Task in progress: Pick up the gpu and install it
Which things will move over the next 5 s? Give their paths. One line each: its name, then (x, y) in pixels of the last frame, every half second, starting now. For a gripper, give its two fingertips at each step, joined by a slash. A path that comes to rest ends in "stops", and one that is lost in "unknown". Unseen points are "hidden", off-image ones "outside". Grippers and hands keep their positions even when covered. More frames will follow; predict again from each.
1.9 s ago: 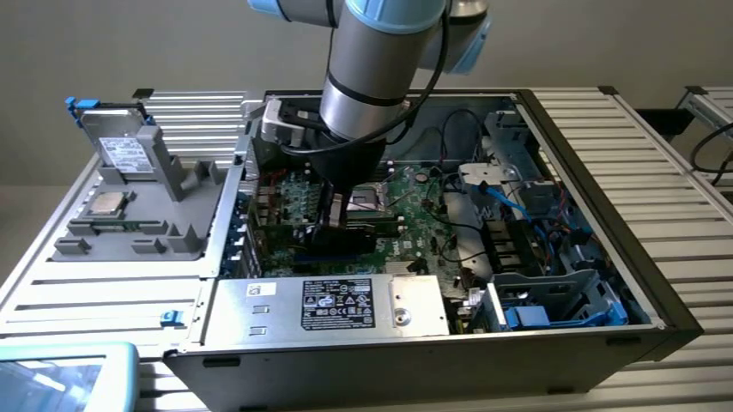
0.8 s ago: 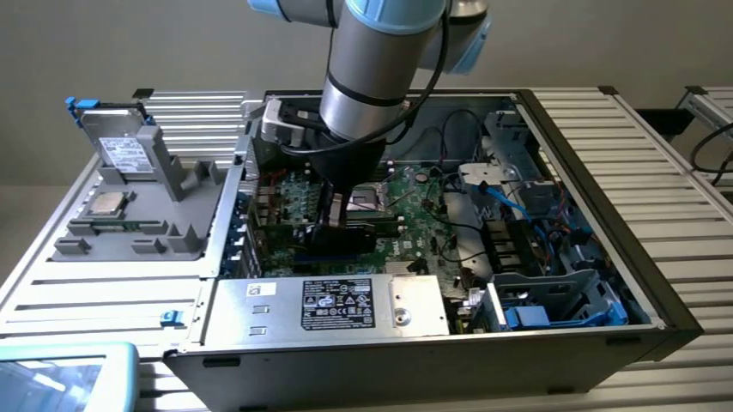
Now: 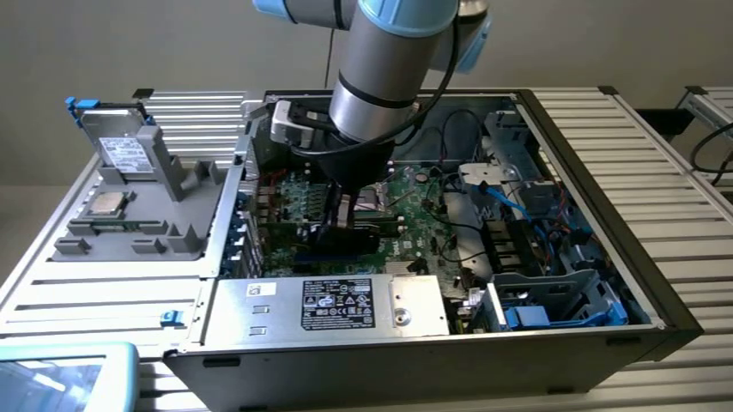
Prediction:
graphics card: (321, 238) (323, 236) (326, 235) (328, 233) (331, 233) (334, 232) (337, 231) (340, 231) (343, 230) stops
gripper: (326, 231)/(325, 241) (333, 231)/(332, 242) (333, 228)/(333, 239) (339, 228)/(339, 238) (343, 228)/(343, 239) (343, 228)/(343, 238) (343, 223)/(343, 234) (347, 222)/(348, 233) (351, 222)/(351, 233) (353, 222)/(353, 233) (359, 223)/(360, 233)

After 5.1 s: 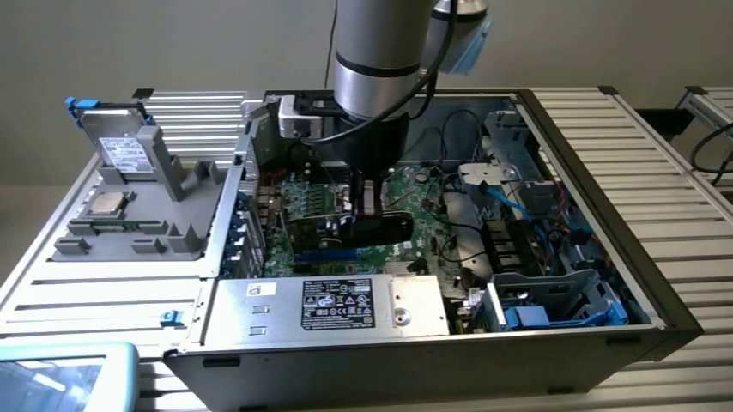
graphics card: (349, 231) (349, 231) (348, 231) (346, 230) (345, 229) (343, 229) (340, 228) (338, 228) (336, 228) stops
gripper: (359, 223)/(360, 233) (359, 223)/(360, 234) (358, 223)/(359, 233) (355, 222)/(355, 232) (354, 221)/(354, 232) (349, 221)/(350, 232) (345, 221)/(345, 232) stops

